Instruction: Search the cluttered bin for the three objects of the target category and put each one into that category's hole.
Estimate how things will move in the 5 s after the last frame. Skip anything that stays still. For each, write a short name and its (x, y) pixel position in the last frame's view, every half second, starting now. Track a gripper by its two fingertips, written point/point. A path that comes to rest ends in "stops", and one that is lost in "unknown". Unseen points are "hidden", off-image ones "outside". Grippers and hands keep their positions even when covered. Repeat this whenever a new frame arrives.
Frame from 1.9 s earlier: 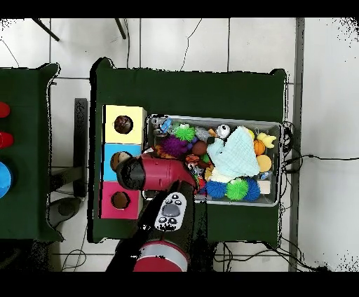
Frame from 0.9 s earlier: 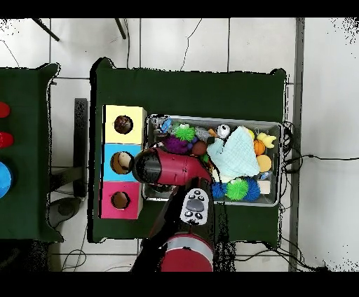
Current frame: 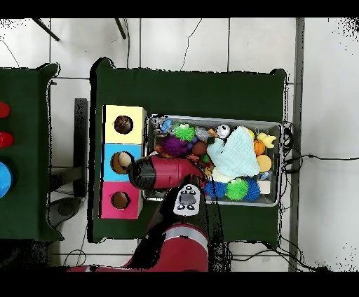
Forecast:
gripper: (163, 156)/(169, 164) (162, 156)/(169, 163) (161, 156)/(169, 162) (164, 155)/(168, 158) (163, 154)/(163, 154) (161, 153)/(162, 154) (157, 150)/(165, 155) (157, 150)/(165, 156) (156, 154)/(164, 159) (156, 156)/(164, 161) (156, 157)/(164, 162)

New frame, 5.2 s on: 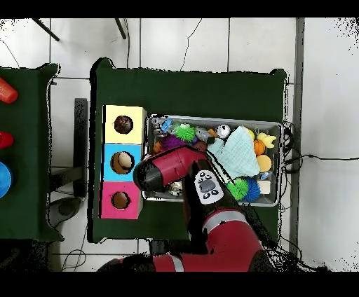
gripper: (157, 159)/(162, 161) (159, 160)/(159, 160) (159, 161)/(159, 161) (156, 166)/(156, 166) (149, 168)/(149, 168) (149, 168)/(149, 168) (149, 170)/(149, 170) (150, 169)/(150, 169) (161, 169)/(161, 169) (168, 165)/(173, 172) (168, 162)/(174, 170)

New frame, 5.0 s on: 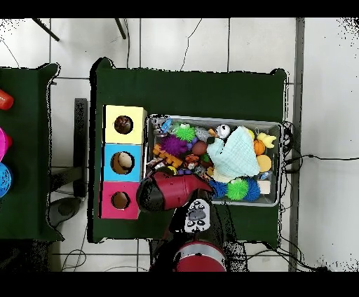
gripper: (168, 162)/(174, 170) (166, 162)/(173, 170) (165, 160)/(172, 168) (166, 160)/(172, 168) (161, 158)/(167, 166) (157, 159)/(163, 167) (160, 153)/(166, 161) (163, 148)/(169, 156) (165, 151)/(165, 151) (161, 144)/(166, 149) (158, 142)/(165, 150)

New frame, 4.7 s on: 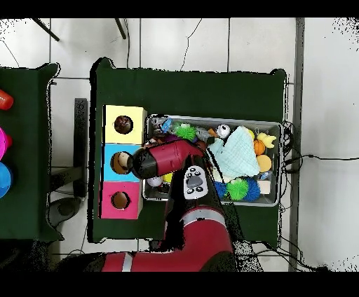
gripper: (159, 142)/(166, 150) (158, 143)/(164, 151) (156, 147)/(163, 155) (155, 149)/(162, 157) (154, 156)/(161, 164) (156, 165)/(163, 172) (157, 166)/(164, 174) (157, 163)/(164, 170) (157, 160)/(164, 167) stops

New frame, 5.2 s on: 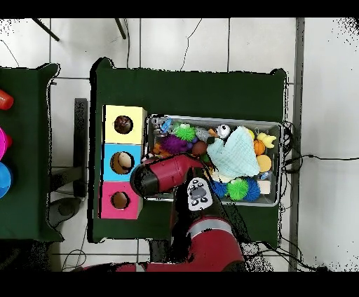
gripper: (156, 156)/(163, 163) (157, 156)/(164, 164) (160, 158)/(162, 161) (162, 161)/(162, 161) (164, 163)/(164, 163) (170, 169)/(170, 169) (169, 170)/(169, 170) (165, 171)/(165, 171) (162, 178)/(162, 178) (155, 176)/(155, 176) (142, 165)/(142, 165)

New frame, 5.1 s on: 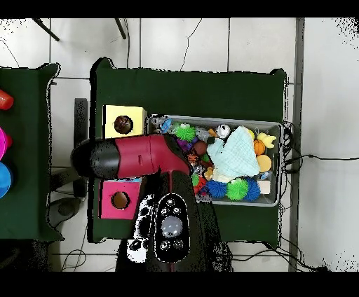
gripper: (140, 162)/(140, 162) (132, 153)/(132, 153) (129, 144)/(129, 144) (128, 139)/(128, 139) (127, 135)/(127, 135) (119, 133)/(119, 133) (115, 132)/(115, 132) (117, 128)/(117, 128) (123, 123)/(123, 123) (126, 117)/(128, 119) (126, 111)/(132, 122)

